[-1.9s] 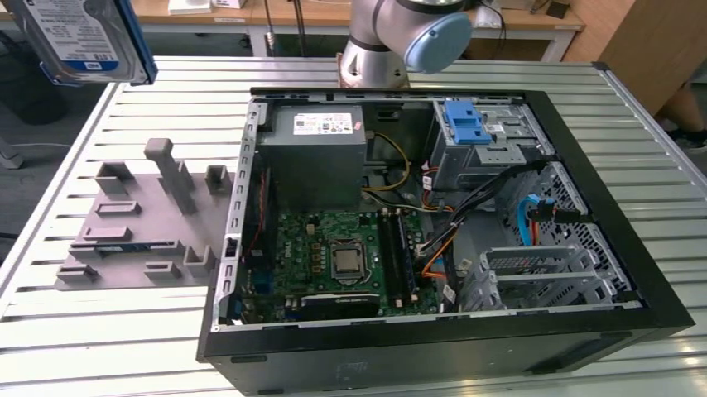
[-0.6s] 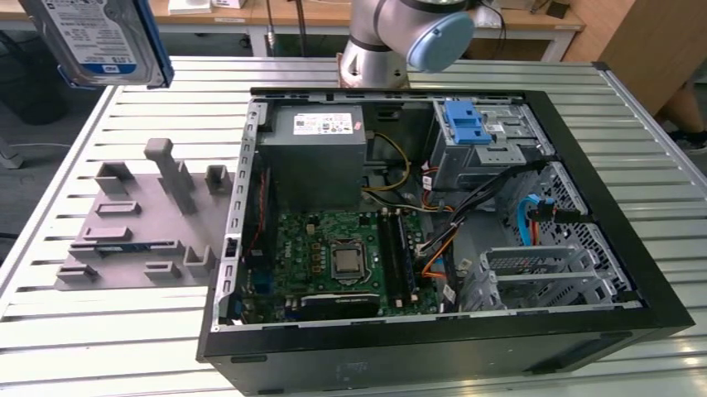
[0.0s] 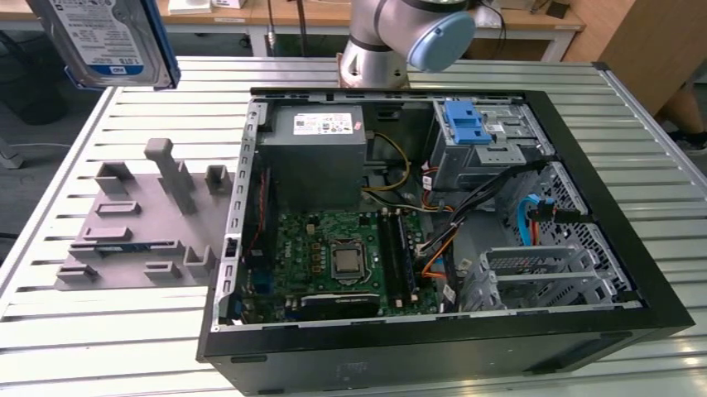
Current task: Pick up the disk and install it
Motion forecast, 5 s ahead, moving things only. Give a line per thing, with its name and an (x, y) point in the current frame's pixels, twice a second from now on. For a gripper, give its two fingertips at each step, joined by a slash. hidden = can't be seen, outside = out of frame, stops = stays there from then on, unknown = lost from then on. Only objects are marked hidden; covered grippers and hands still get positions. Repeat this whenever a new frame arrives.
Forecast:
hard disk in blue caddy: (104, 29) (110, 29) (116, 31) (123, 32) (129, 33) (135, 34) (141, 35) (147, 36) (154, 37) (160, 38) (166, 39)

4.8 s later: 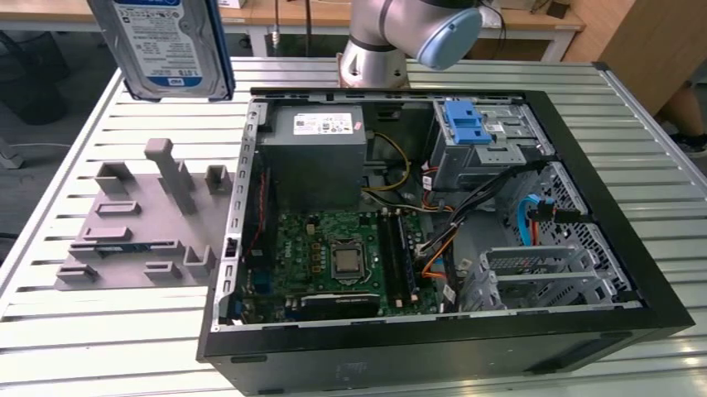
hard disk in blue caddy: (164, 39) (170, 40) (175, 41) (180, 42) (185, 42) (190, 42) (195, 43) (201, 43) (207, 44) (212, 44) (217, 44)
robot gripper: outside outside outside outside outside outside outside (146, 4)/(151, 0) (153, 4)/(158, 1) (160, 5)/(164, 1) (166, 6)/(170, 1)

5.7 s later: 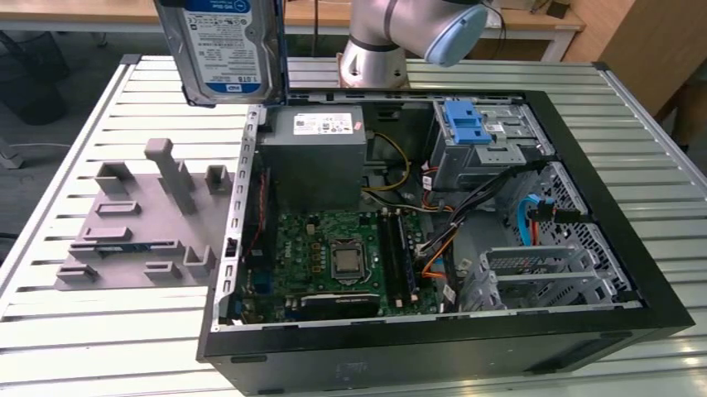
hard disk in blue caddy: (223, 44) (228, 45) (232, 45) (238, 45) (245, 46) (252, 46) (259, 46) (267, 47) (273, 47) stops
robot gripper: (173, 7)/(178, 1) (178, 7)/(183, 2) (183, 7)/(187, 2) (189, 8)/(193, 2) (196, 9)/(200, 3) (204, 9)/(207, 3) (212, 10)/(215, 3) (221, 11)/(224, 4) (228, 11)/(231, 4) stops

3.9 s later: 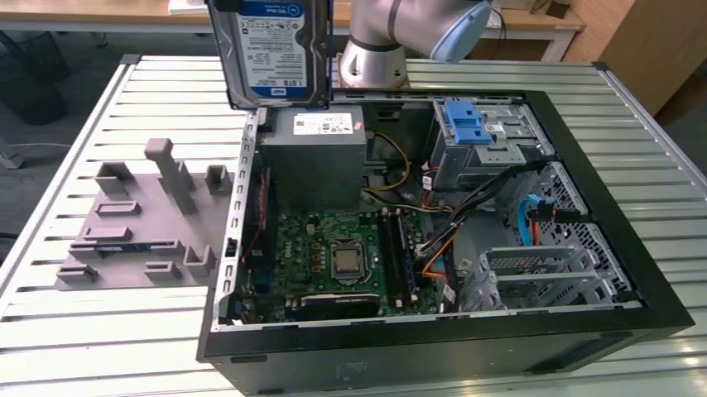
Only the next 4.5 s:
hard disk in blue caddy: (273, 47) (275, 47) (277, 47) (279, 47) (282, 47) (283, 50) (285, 53) (290, 56) (297, 59) (303, 62)
robot gripper: (228, 11)/(231, 4) (230, 11)/(234, 5) (233, 12)/(236, 5) (236, 12)/(239, 5) (239, 12)/(242, 6) (240, 15)/(243, 8) (242, 17)/(245, 11) (247, 20)/(250, 13) (254, 23)/(256, 16) (260, 26)/(263, 19)

